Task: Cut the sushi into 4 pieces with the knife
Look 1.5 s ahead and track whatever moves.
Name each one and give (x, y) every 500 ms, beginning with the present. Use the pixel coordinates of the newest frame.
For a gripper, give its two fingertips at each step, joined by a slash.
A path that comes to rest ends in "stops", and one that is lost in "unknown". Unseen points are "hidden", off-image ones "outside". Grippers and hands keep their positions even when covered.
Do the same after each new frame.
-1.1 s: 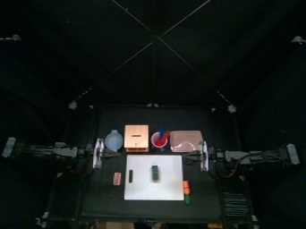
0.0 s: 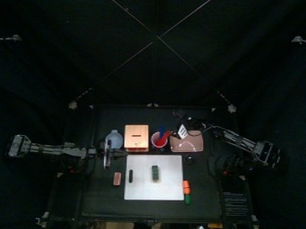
right gripper: (168, 134)/(170, 137) (161, 134)/(166, 138) (159, 136)/(163, 138) (160, 137)/(162, 138)

